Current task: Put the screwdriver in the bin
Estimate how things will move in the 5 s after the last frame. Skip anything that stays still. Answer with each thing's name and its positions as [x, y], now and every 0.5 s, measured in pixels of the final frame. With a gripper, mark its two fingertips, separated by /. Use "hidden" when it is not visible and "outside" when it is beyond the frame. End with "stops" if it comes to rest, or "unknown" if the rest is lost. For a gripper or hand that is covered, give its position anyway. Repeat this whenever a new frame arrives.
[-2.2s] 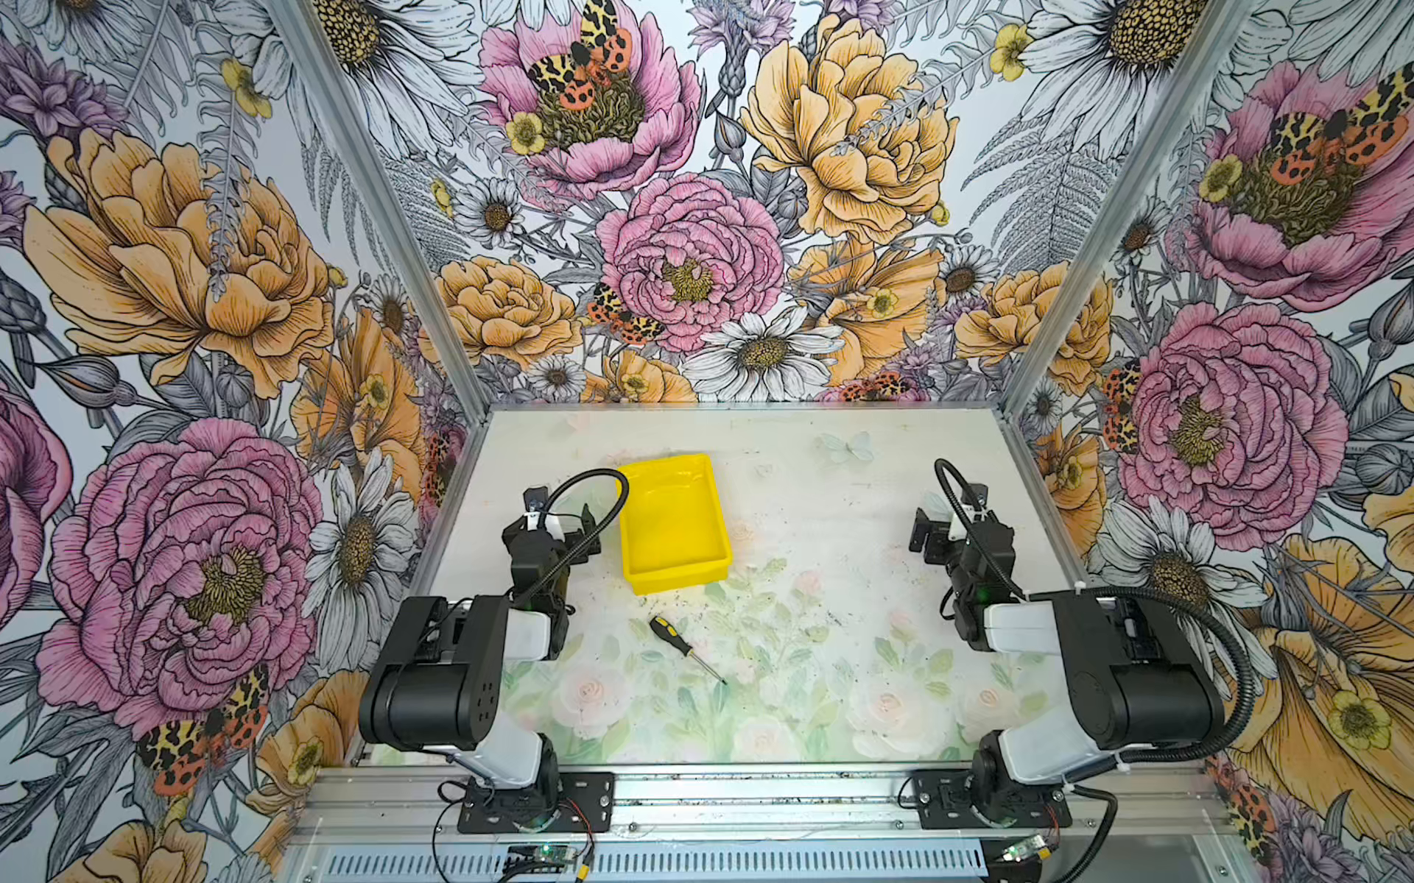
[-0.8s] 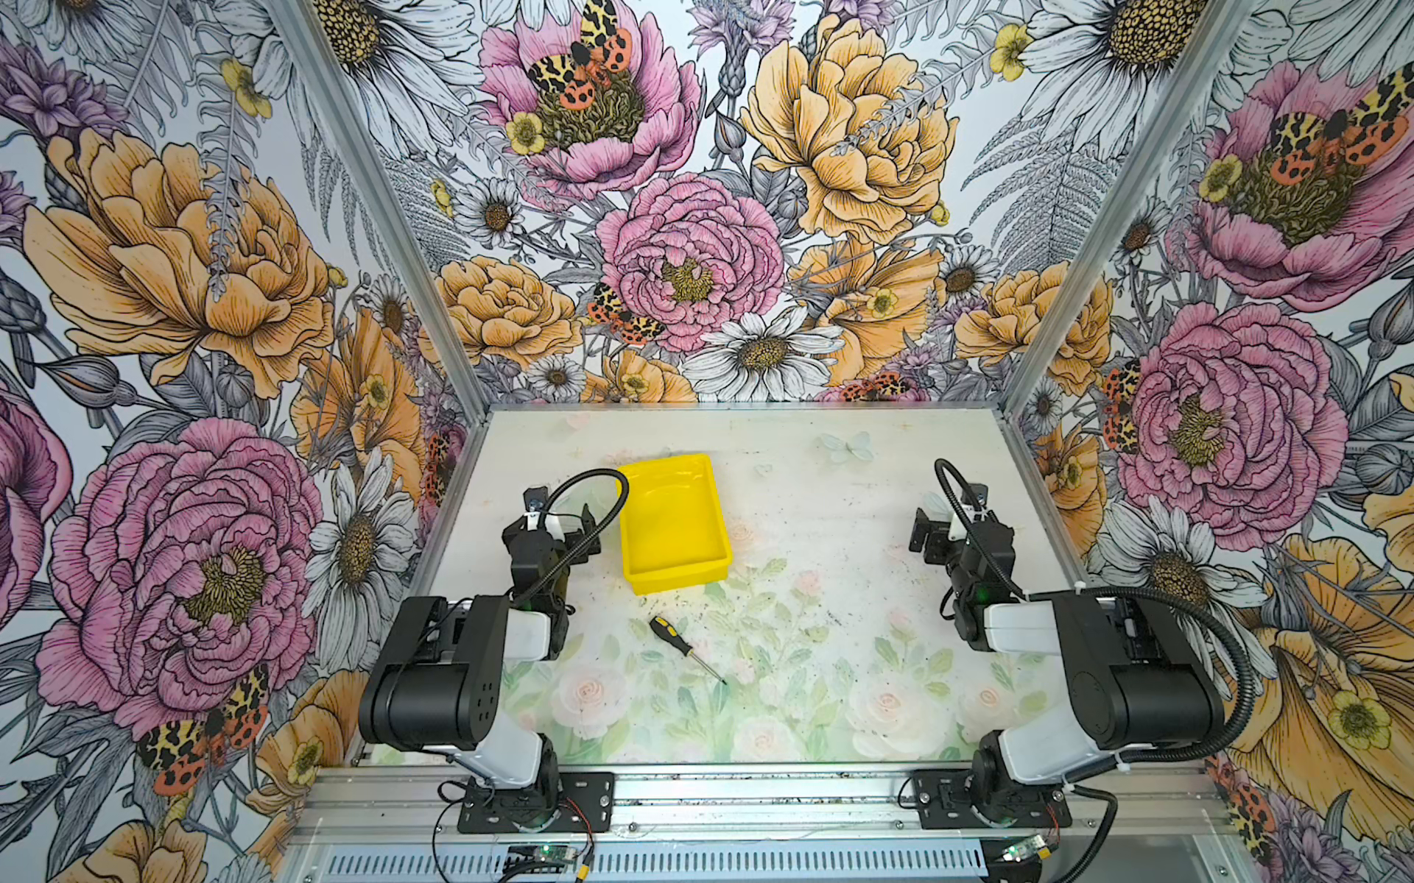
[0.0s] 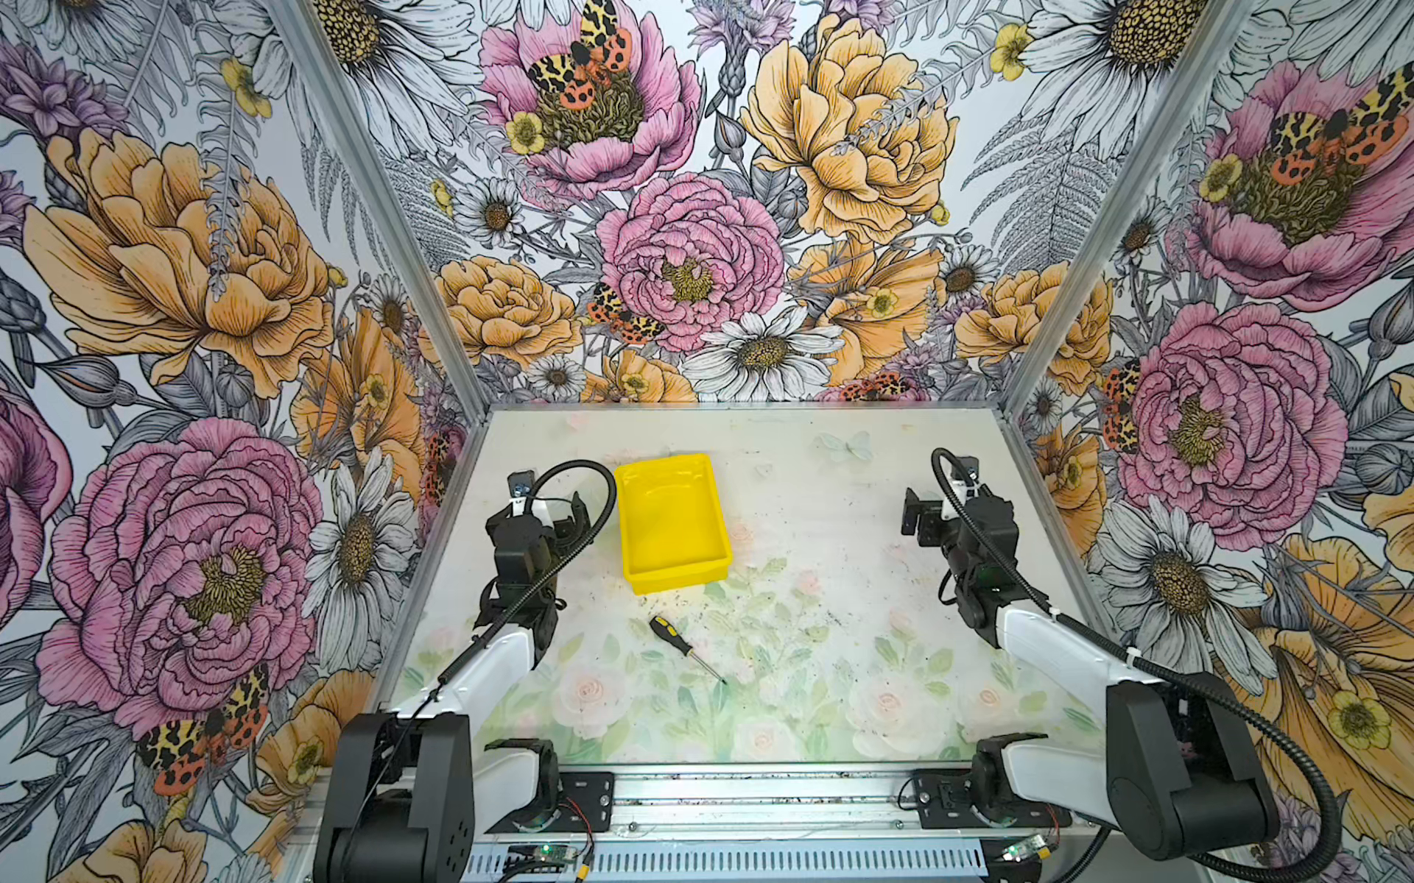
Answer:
black and yellow screwdriver: [683, 645] [683, 645] [683, 645] [683, 645] [683, 645] [683, 645] [683, 645] [689, 635] [695, 625] [692, 581] [679, 508]
left gripper: [495, 521]/[577, 501] [499, 533]/[580, 517] [515, 550]/[588, 542] [532, 563]/[593, 561] [547, 568]/[606, 568] [539, 575]/[596, 575] [541, 582]/[594, 582] [543, 580]/[597, 582] [545, 577]/[600, 581] [558, 570]/[611, 572] [582, 557]/[631, 557]
right gripper: [908, 503]/[972, 506] [862, 497]/[924, 492] [791, 547]/[842, 525] [724, 617]/[760, 585] [697, 642]/[728, 608] [678, 643]/[706, 614] [674, 647]/[697, 620] [681, 638]/[699, 618] [688, 629]/[701, 615] [686, 585]/[697, 575] [675, 510]/[686, 504]

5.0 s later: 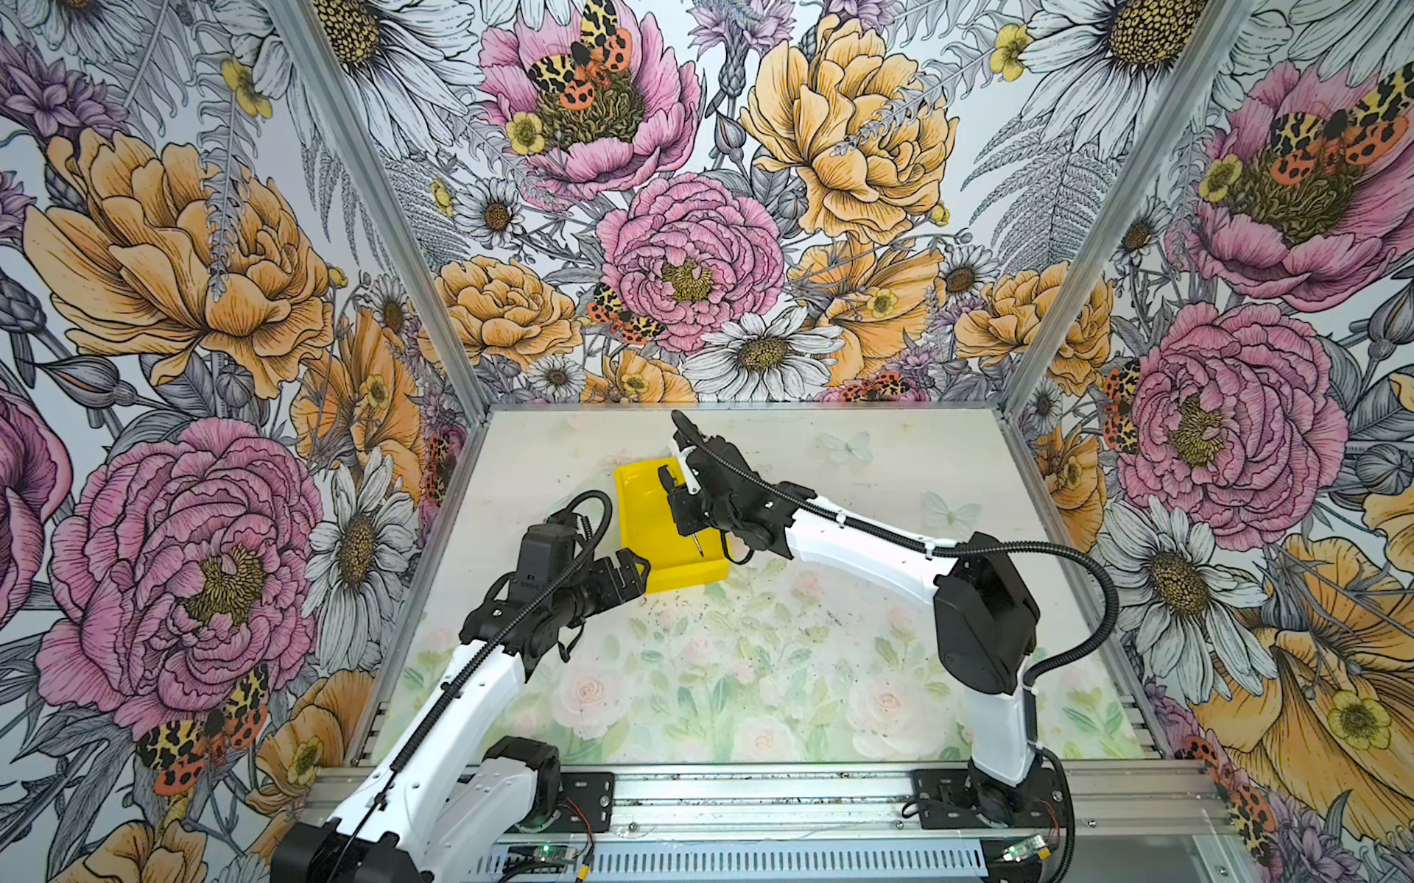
black and yellow screwdriver: [678, 503] [669, 504] [666, 514] [665, 524] stops
left gripper: [583, 556]/[632, 556] [580, 552]/[633, 554] [578, 553]/[631, 555] [577, 554]/[630, 556] [563, 549]/[620, 550] [541, 542]/[605, 540] [521, 529]/[591, 523] [511, 530]/[586, 517] stops
right gripper: [674, 506]/[685, 499] [664, 505]/[675, 498] [660, 512]/[673, 503] [657, 520]/[672, 508] [685, 525]/[711, 510] [734, 527]/[776, 510] [841, 530]/[896, 526] [940, 537]/[999, 548] [961, 536]/[1020, 552] [938, 530]/[1000, 541] [908, 528]/[972, 528]

